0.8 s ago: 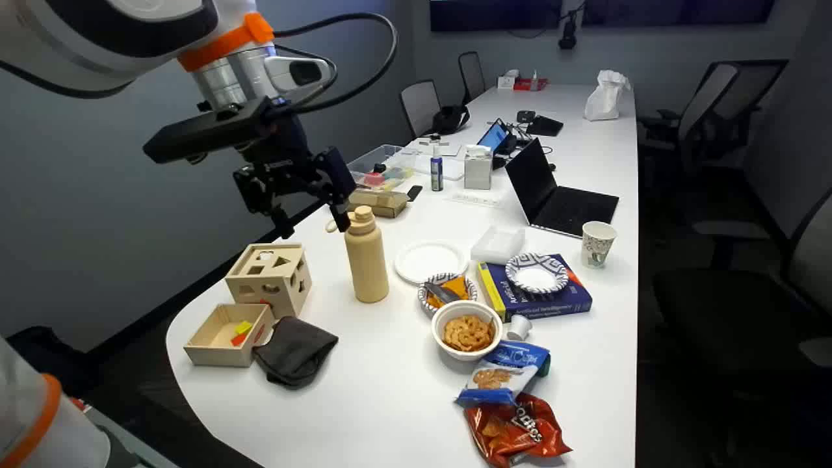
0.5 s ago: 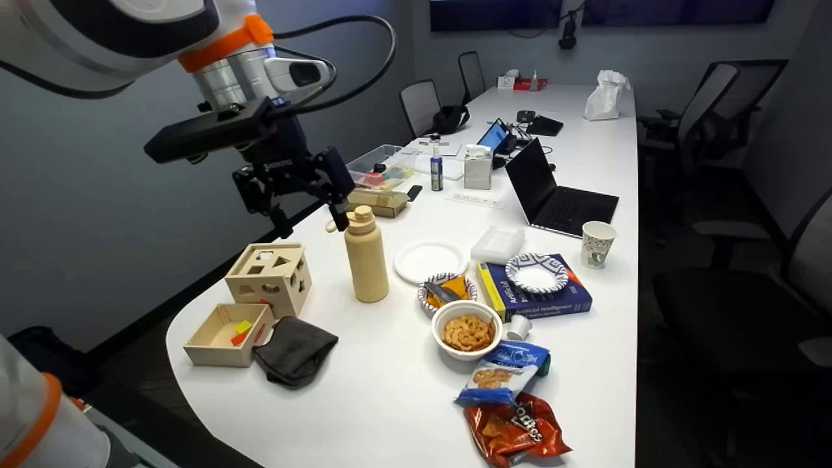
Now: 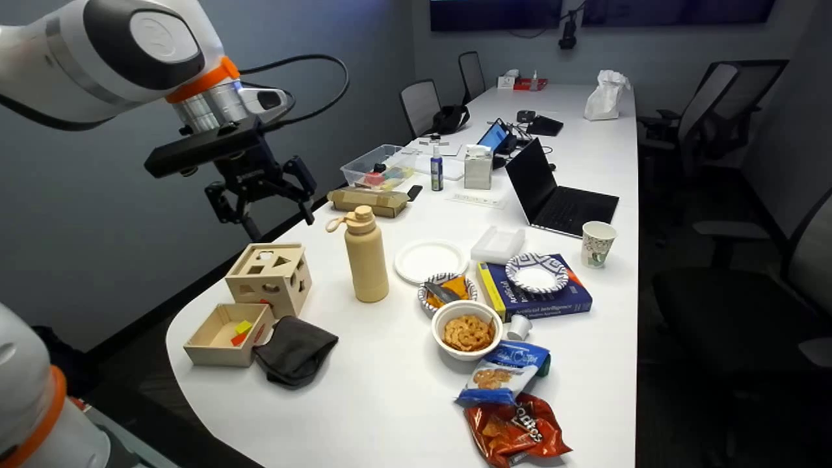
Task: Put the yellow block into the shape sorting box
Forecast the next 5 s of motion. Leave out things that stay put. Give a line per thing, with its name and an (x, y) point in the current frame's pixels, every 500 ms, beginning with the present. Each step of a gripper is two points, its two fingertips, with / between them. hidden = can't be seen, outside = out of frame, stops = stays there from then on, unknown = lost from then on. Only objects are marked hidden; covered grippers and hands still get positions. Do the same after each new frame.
gripper: (312, 223)/(262, 240) (292, 240)/(246, 258) (258, 266)/(215, 285) (251, 287)/(209, 304) (251, 303)/(210, 320) (249, 316)/(209, 333) (257, 318)/(219, 335) (259, 322)/(228, 336) (256, 322)/(242, 329) (252, 324)/(238, 331) (241, 317)/(226, 324)

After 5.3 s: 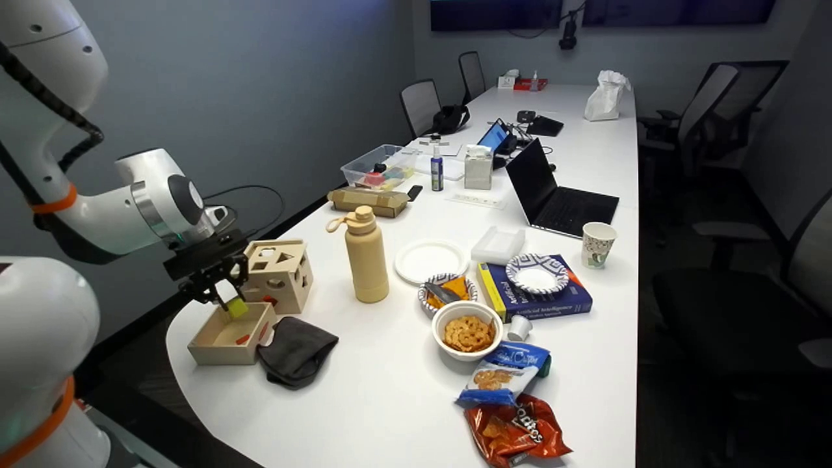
yellow block: (237, 308) (240, 268) (244, 250) (252, 250) (256, 258) (258, 260) (261, 259) (261, 259) (259, 260) (258, 261) (255, 265)
gripper: (242, 300)/(228, 308) (245, 258)/(233, 268) (242, 242)/(233, 252) (254, 246)/(248, 255) (256, 257)/(250, 266) (257, 256)/(252, 265) (260, 255)/(255, 263) (259, 255)/(254, 264) (259, 255)/(254, 264) (257, 257)/(252, 266) (253, 266)/(248, 274)

